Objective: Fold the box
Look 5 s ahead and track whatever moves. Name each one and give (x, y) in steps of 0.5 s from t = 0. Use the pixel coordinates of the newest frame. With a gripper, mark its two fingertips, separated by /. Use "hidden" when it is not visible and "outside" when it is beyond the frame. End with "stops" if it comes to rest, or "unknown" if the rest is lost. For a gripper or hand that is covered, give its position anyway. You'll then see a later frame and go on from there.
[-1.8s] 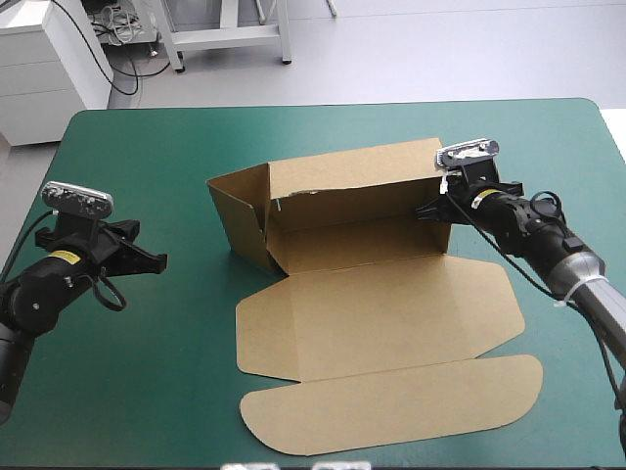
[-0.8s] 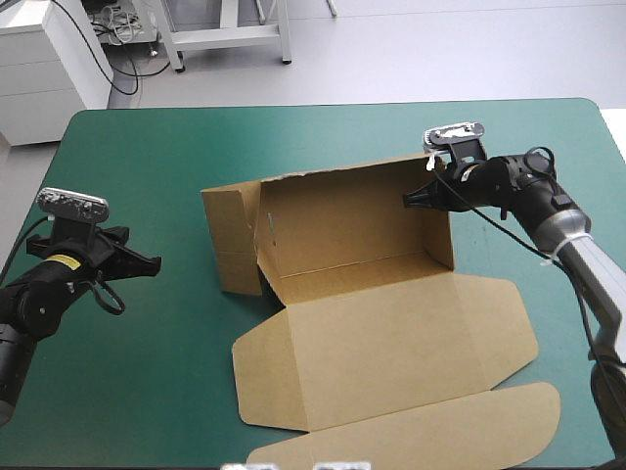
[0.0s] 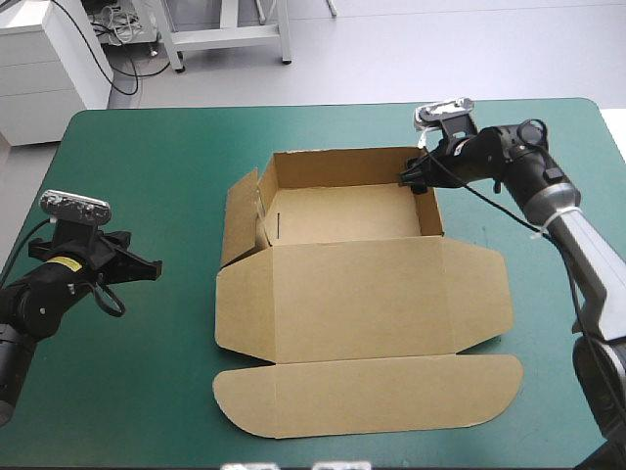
brown cardboard box: (361, 294) (361, 294) (361, 294) (361, 294) (369, 302) (377, 309) (382, 257) (403, 225) (406, 218) (385, 229) (368, 234)
left gripper: (127, 237)/(131, 240) (127, 238)/(131, 241) (127, 238)/(131, 241) (128, 241)/(132, 244) (128, 241)/(132, 244) (128, 242)/(132, 245) (128, 242)/(132, 245) (147, 234)/(151, 238) (183, 213)/(187, 218) (209, 202)/(211, 208) (219, 202)/(221, 208)
right gripper: (417, 189)/(431, 185) (425, 188)/(440, 183) (406, 203)/(436, 197) (411, 206)/(433, 201) (415, 205)/(429, 201) (420, 203)/(426, 201) (446, 148)/(452, 146) (494, 123)/(500, 121) (505, 118)/(511, 117) (480, 122)/(486, 121) (444, 126)/(450, 124)

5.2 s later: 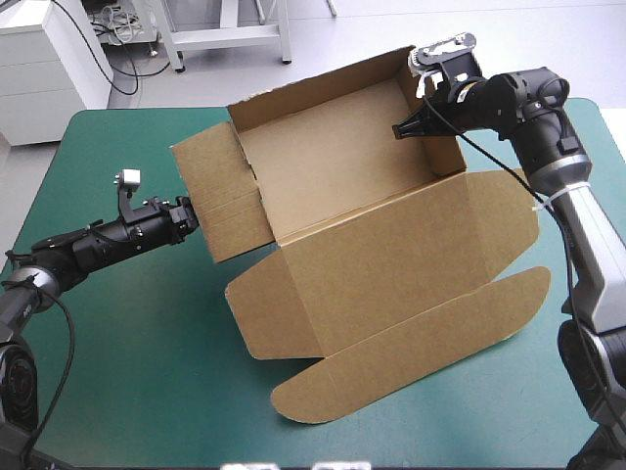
brown cardboard box: (367, 232) (385, 231) (380, 209) (381, 205) (383, 207) (373, 257) (359, 289) (355, 295) (351, 299) stops
left gripper: (221, 201)/(223, 207) (249, 185)/(251, 192) (268, 147)/(271, 154) (271, 135)/(275, 140) (273, 130)/(278, 132) (266, 167)/(272, 169) (260, 194)/(266, 196) (256, 197)/(269, 201) (248, 195)/(273, 205) (226, 183)/(253, 179) (180, 193)/(205, 201)
right gripper: (430, 126)/(436, 124) (427, 125)/(433, 123) (434, 116)/(440, 114) (441, 113)/(447, 111) (446, 114)/(452, 113) (430, 153)/(435, 152) (413, 183)/(419, 182) (404, 190)/(416, 187) (391, 191)/(416, 184) (398, 174)/(425, 164) (401, 171)/(428, 162)

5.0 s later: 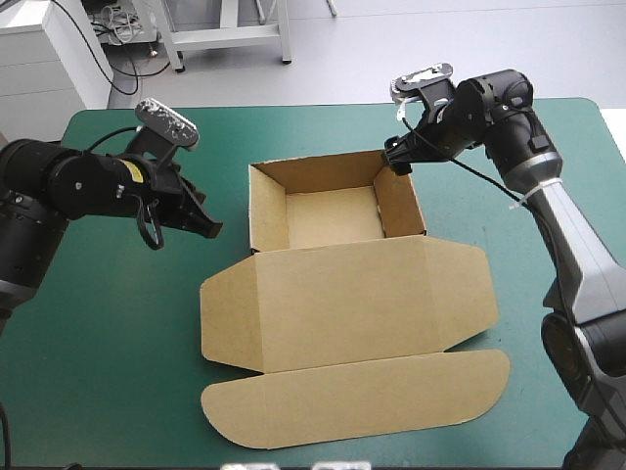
brown cardboard box: (350, 301) (350, 301) (361, 306) (372, 311) (432, 288) (493, 264) (533, 248) stops
left gripper: (177, 194)/(202, 203) (164, 297)/(190, 306) (154, 311)/(180, 320) (144, 322)/(169, 332) (143, 322)/(168, 332) (142, 321)/(168, 331) (142, 321)/(167, 331) (142, 321)/(167, 330) (142, 319)/(167, 329) (136, 329)/(166, 339) (125, 347)/(162, 358)
right gripper: (401, 171)/(428, 162) (394, 191)/(422, 183) (397, 198)/(414, 192) (400, 205)/(406, 202) (482, 198)/(488, 197) (564, 191)/(570, 192) (611, 186)/(624, 190) outside (599, 96)/(624, 104) (561, 140)/(591, 144) (493, 220)/(528, 217)

